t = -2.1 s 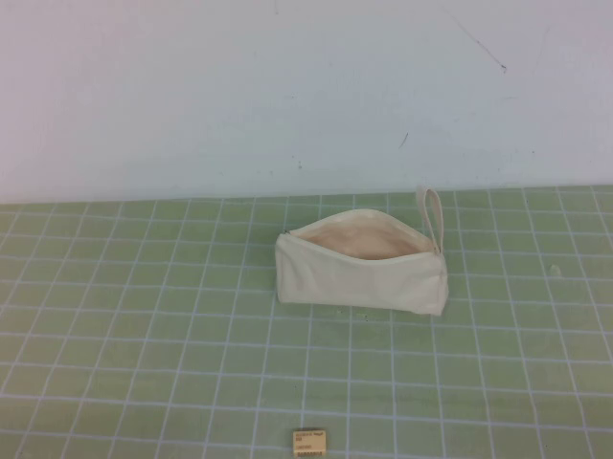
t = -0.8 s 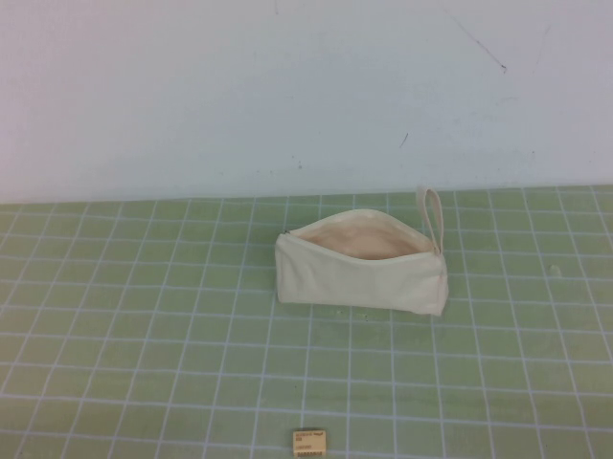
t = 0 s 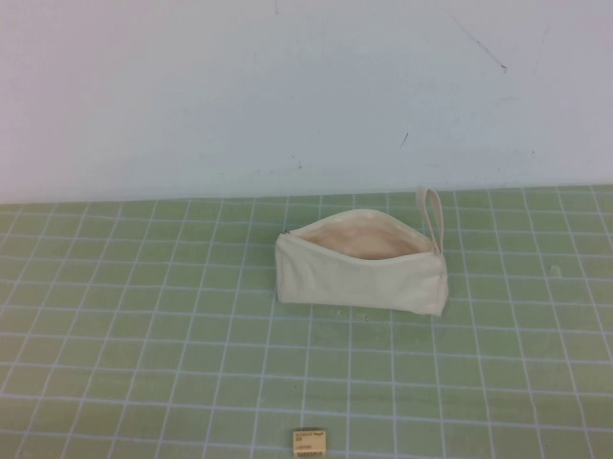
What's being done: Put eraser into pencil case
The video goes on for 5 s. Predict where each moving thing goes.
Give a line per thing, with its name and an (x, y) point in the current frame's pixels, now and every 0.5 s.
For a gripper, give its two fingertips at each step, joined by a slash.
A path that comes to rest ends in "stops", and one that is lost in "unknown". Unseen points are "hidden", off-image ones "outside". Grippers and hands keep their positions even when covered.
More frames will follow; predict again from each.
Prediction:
robot's left gripper: outside outside outside outside outside (128, 386)/(128, 386) (248, 395)/(252, 398) (295, 401)/(316, 454) (300, 426)/(307, 451) (350, 269)/(361, 284) (352, 183)/(367, 194)

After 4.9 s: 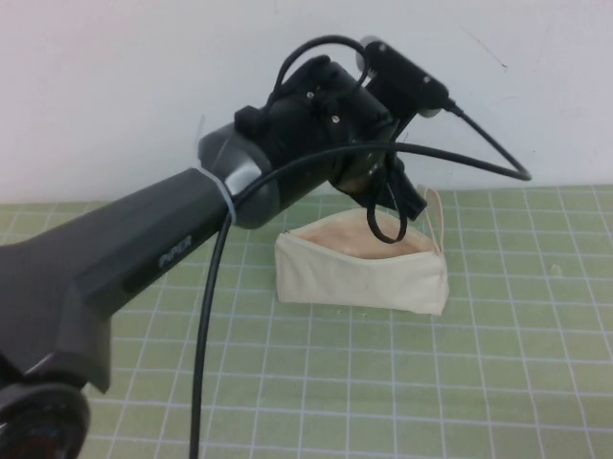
robot's left gripper: (357, 170)/(371, 181) (325, 144)/(353, 158) outside (6, 43)/(6, 43) (25, 75)/(25, 75) outside outside outside outside outside outside

